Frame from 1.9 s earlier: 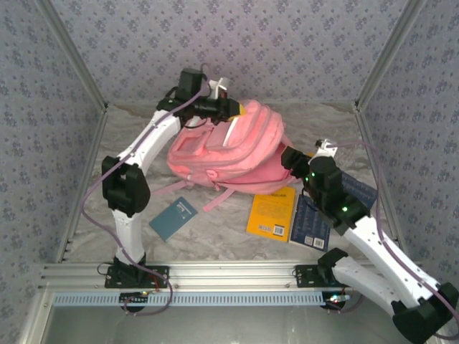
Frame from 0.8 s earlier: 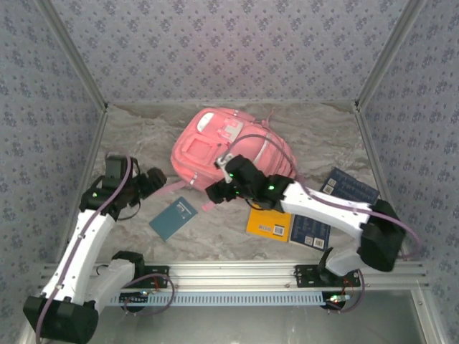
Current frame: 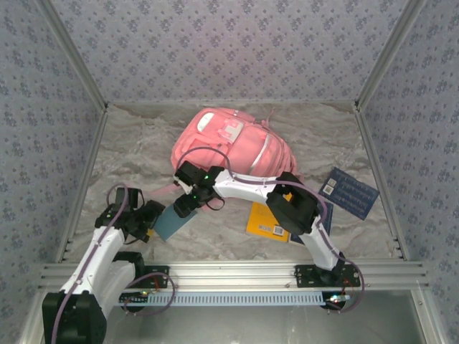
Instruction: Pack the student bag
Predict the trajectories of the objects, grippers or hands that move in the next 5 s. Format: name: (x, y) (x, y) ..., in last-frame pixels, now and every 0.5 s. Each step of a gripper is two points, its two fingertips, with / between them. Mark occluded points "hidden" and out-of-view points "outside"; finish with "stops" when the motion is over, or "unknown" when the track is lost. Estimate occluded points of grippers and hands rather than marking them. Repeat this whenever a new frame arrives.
small teal book: (174, 219) (174, 219) (174, 217) (179, 211) (189, 194) (197, 164) (198, 158) (202, 156) (205, 154) (214, 156) (218, 155)
robot's left gripper: (152, 230)/(162, 211) (156, 231)/(164, 213) (156, 232)/(164, 214) (154, 229)/(164, 212) (147, 200)/(162, 183) (168, 184)/(180, 168) (188, 167)/(196, 155) (191, 153)/(195, 148) (196, 148)/(198, 147) (207, 149)/(208, 148) (211, 148)/(211, 147)
robot's right gripper: (182, 211)/(198, 200) (180, 216)/(195, 206) (181, 209)/(189, 206) (187, 204)/(187, 204) (205, 187)/(205, 187) (218, 162)/(218, 162) (218, 157)/(219, 157) (225, 157)/(225, 157) (235, 158)/(243, 164) (239, 159)/(249, 162) (230, 152)/(232, 158)

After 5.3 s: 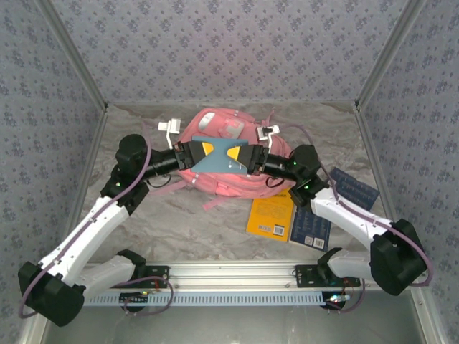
small teal book: (219, 155) (236, 154) (289, 162) (327, 172) (330, 172) (326, 172) (322, 171) (322, 171) (316, 173) hidden hidden
robot's left gripper: (212, 148)/(212, 147) (213, 151)/(214, 150) (227, 148)/(238, 146) (254, 151)/(264, 151) (257, 154)/(266, 153) (260, 157)/(267, 156) (262, 162)/(262, 162) (257, 145)/(257, 145) (228, 118)/(228, 118) (233, 116)/(233, 116) (238, 119)/(238, 119)
robot's right gripper: (228, 152)/(228, 156) (231, 155)/(231, 156) (300, 155)/(302, 156) (332, 170)/(334, 172) (328, 171)/(330, 172) (325, 170)/(328, 171) (323, 170)/(325, 171) (324, 170)/(327, 171) (311, 170)/(313, 172) (280, 155)/(281, 156) (246, 142)/(247, 144)

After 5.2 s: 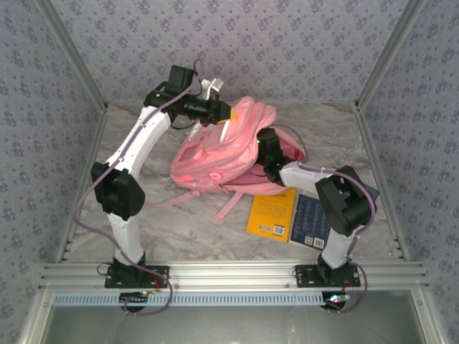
pink backpack: (235, 150) (231, 150) (208, 145) (193, 146) (188, 153) stops
yellow book: (272, 211) (272, 211) (272, 211) (272, 211) (272, 211) (272, 211) (272, 211) (270, 210) (269, 209) (269, 208) (267, 202)
robot's left gripper: (236, 117)/(236, 117) (226, 115)/(226, 115) (199, 108)/(199, 108) (187, 117)/(187, 117) (196, 143)/(205, 140) (229, 183)/(239, 181) (238, 197)/(249, 195) (243, 205)/(252, 202) (252, 205)/(259, 203) (259, 202)/(263, 201) (259, 198)/(260, 198)
robot's right gripper: (228, 141)/(230, 143) (213, 143)/(225, 152) (232, 139)/(249, 144) (265, 166)/(285, 169) (277, 196)/(295, 201) (278, 203)/(293, 210) (277, 204)/(292, 211) (276, 204)/(289, 210) (276, 204)/(287, 210) (276, 204)/(287, 210) (271, 201)/(287, 209)

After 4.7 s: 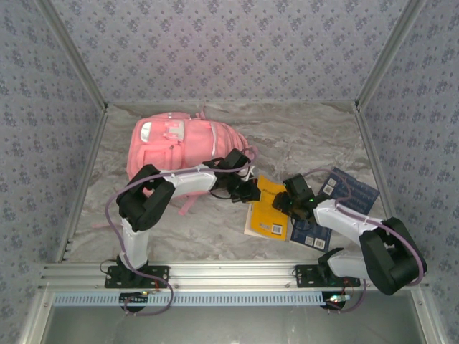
yellow book: (270, 208) (266, 199) (267, 187) (268, 186) (269, 188) (266, 183) (264, 179) (257, 170) (249, 161) (236, 149) (234, 143)
robot's left gripper: (260, 201)/(260, 201) (258, 192)/(258, 192) (255, 181)/(256, 181) (255, 180)/(255, 180) (238, 177)/(247, 173) (245, 181)/(253, 178) (253, 180)/(257, 178) (255, 179)/(256, 179) (235, 158)/(236, 158) (230, 152)/(231, 151) (225, 148)/(226, 146)
robot's right gripper: (276, 204)/(287, 210) (273, 191)/(290, 200) (272, 182)/(279, 190) (272, 180)/(273, 182) (273, 181)/(273, 182) (270, 175)/(270, 176) (270, 172)/(270, 173) (271, 173)/(270, 174) (278, 170)/(279, 171) (266, 162)/(269, 169) (276, 166)/(280, 171)

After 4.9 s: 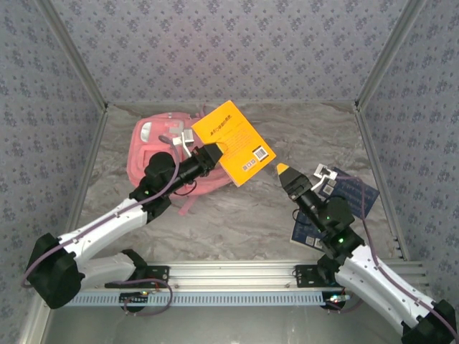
pink backpack: (186, 153) (186, 153) (186, 153) (186, 153) (186, 153) (186, 153) (186, 153) (192, 156) (206, 164) (217, 171) (223, 171)
yellow book: (234, 143) (235, 142) (248, 151) (262, 161) (276, 170) (277, 178) (278, 184) (284, 184) (291, 182) (280, 178) (262, 169)
robot's left gripper: (225, 148)/(226, 146) (226, 146)/(227, 145) (227, 147)/(228, 146) (219, 158)/(228, 149) (211, 145)/(227, 140) (212, 145)/(220, 142) (217, 146)/(221, 145) (221, 146)/(221, 146) (229, 147)/(229, 147) (223, 140)/(223, 140) (231, 139)/(231, 139)
robot's right gripper: (278, 165)/(281, 170) (253, 163)/(257, 168) (246, 151)/(247, 154) (256, 158)/(257, 159) (281, 175)/(282, 176) (282, 185)/(285, 186) (284, 186)/(286, 187) (286, 190)/(289, 190) (296, 183)/(299, 183) (285, 180)/(287, 182) (272, 170)/(272, 172)

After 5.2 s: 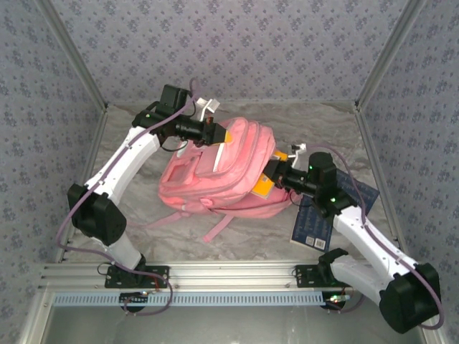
pink backpack: (225, 171) (226, 169) (225, 163) (227, 165) (230, 166) (228, 166) (219, 164) (199, 161) (181, 157) stops
yellow book: (255, 165) (243, 162) (238, 162) hidden hidden hidden hidden hidden hidden hidden hidden
navy blue book: (312, 223) (312, 223) (312, 223) (312, 223) (312, 223) (312, 223) (312, 223) (312, 223) (304, 221) (289, 217) (289, 217)
robot's left gripper: (231, 140)/(231, 140) (233, 138)/(233, 138) (226, 124)/(226, 124) (235, 132)/(235, 132) (232, 131)/(232, 131) (223, 125)/(223, 125) (213, 131)/(213, 131) (210, 142)/(210, 142) (201, 144)/(210, 147) (220, 154)/(231, 157) (253, 193)/(263, 193)
robot's right gripper: (259, 167)/(260, 169) (248, 169)/(250, 171) (252, 168)/(254, 169) (235, 168)/(237, 169) (219, 156)/(228, 164) (240, 162)/(255, 169) (281, 172)/(305, 182) (315, 200)/(336, 217) (305, 202)/(324, 221) (288, 200)/(307, 218) (290, 209)/(312, 222)

